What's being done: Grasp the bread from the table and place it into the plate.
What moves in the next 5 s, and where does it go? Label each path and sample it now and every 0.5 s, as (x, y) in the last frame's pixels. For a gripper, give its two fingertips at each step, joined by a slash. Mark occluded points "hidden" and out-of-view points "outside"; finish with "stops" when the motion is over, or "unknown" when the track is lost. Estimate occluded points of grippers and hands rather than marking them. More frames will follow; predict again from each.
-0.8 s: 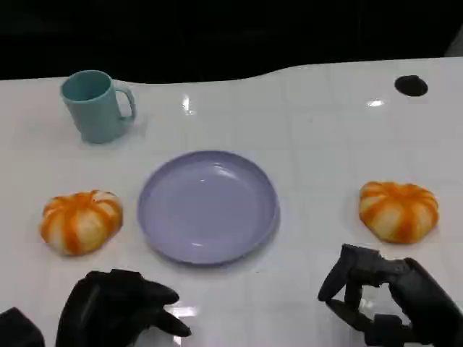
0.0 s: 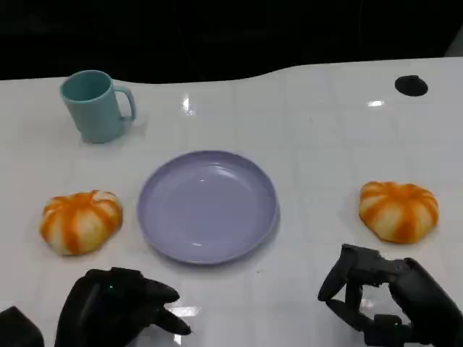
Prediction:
orange-striped bread roll: (399, 211) (399, 211) (399, 211) (399, 211) (399, 211) (399, 211) (392, 212) (373, 203) (327, 196) (267, 199) (233, 197)
right gripper: (326, 301)/(319, 299) (336, 285)/(321, 274) (365, 247)/(344, 202) (377, 250)/(352, 192) (390, 254)/(360, 182) (397, 250)/(371, 185) (392, 244)/(369, 194) (374, 235)/(353, 194) (332, 233)/(313, 194) (276, 235)/(257, 196) (243, 230)/(220, 187)

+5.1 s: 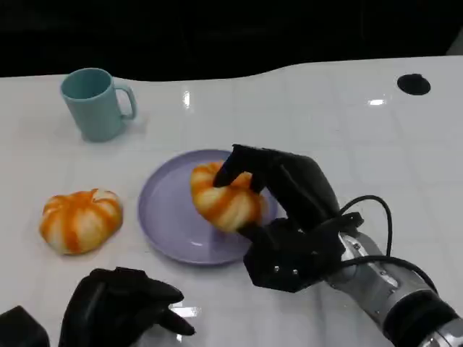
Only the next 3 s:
orange-striped bread roll: (227, 197) (192, 223) stops
right gripper: (237, 228)/(214, 185) (224, 220)/(198, 159) (254, 240)/(227, 171) (289, 264)/(269, 205) (329, 278)/(314, 271) (340, 295)/(326, 296) (342, 297)/(330, 298)

